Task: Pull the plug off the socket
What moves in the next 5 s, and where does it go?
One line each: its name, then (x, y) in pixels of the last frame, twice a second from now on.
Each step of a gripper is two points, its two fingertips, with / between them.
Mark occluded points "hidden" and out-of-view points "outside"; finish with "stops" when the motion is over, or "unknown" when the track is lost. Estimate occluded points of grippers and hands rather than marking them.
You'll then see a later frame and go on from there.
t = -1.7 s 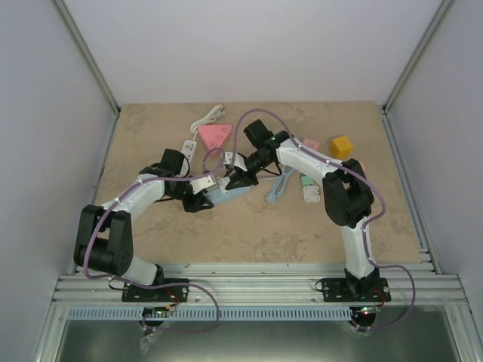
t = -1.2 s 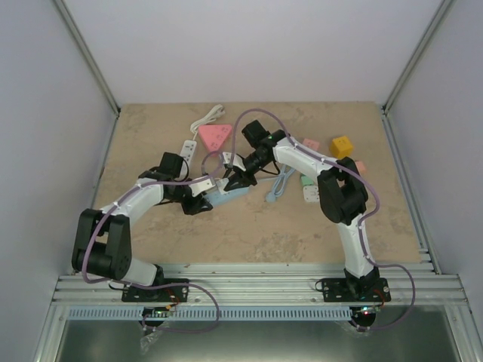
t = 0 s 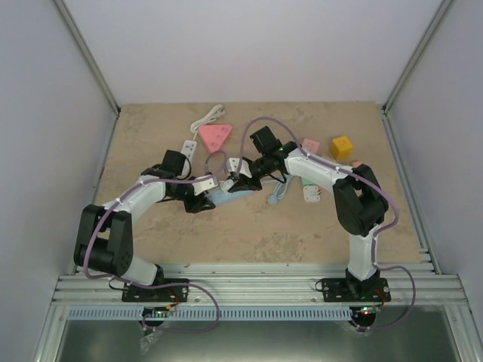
white charger plug: (226, 186) (225, 184) (226, 184) (225, 183) (223, 183) (225, 182) (228, 181) (227, 179) (226, 176) stops
light blue power strip: (229, 195) (227, 194) (229, 193) (228, 193) (227, 192) (228, 192) (230, 191) (230, 189) (230, 185) stops
robot's left gripper: (211, 196)/(214, 206) (209, 196)/(212, 205) (210, 196)/(214, 206) (209, 195)/(213, 205) (208, 193)/(212, 203) (209, 195)/(213, 205) (211, 193)/(214, 203) (212, 191)/(215, 201) (213, 188)/(216, 198) (213, 190)/(216, 200) (217, 188)/(219, 198)
robot's right gripper: (229, 190)/(227, 183) (227, 187)/(225, 181) (230, 188)/(228, 182) (227, 187)/(226, 181) (225, 186)/(224, 179) (227, 188)/(225, 182) (230, 184)/(228, 178) (229, 182)/(228, 176) (229, 178)/(228, 172) (230, 181)/(229, 175) (235, 181)/(233, 173)

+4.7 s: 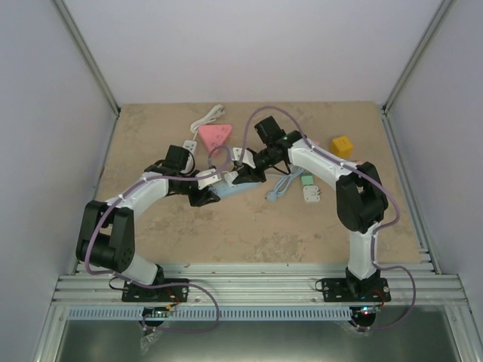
white charger plug: (231, 178) (229, 172) (231, 165) (235, 156) (257, 141) (291, 141) (321, 164) (337, 189) (339, 196) (342, 198) (345, 198)
light blue power strip: (233, 187) (232, 182) (231, 186) (229, 188) (219, 180) (206, 174) (205, 174) stops
robot's left gripper: (215, 189)/(219, 200) (216, 184)/(219, 195) (213, 185)/(217, 196) (212, 194)/(215, 204) (202, 184)/(209, 193) (190, 183)/(199, 188) (191, 183)/(200, 188) (185, 180)/(205, 191) (183, 173)/(203, 185) (182, 162)/(203, 175) (179, 157)/(201, 170)
robot's right gripper: (233, 181)/(232, 175) (232, 175)/(231, 168) (229, 177)/(227, 170) (238, 157)/(237, 150) (259, 142)/(260, 136) (293, 139)/(297, 135) (322, 167)/(326, 164) (337, 190)/(341, 187) (336, 199)/(340, 197) (342, 201)/(349, 199) (347, 198)/(364, 191)

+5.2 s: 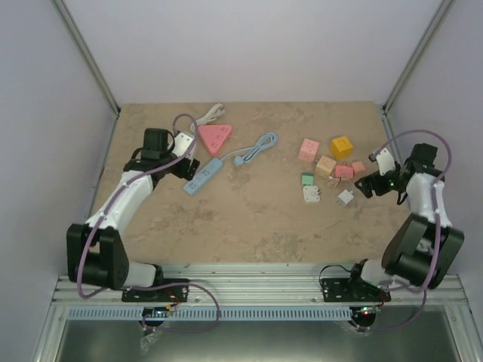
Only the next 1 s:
robot's left gripper: (175, 151)/(199, 164) (162, 154)/(190, 166) (141, 170)/(173, 177)
robot's right gripper: (356, 184)/(378, 173) (355, 172)/(384, 155) (344, 188)/(374, 168)

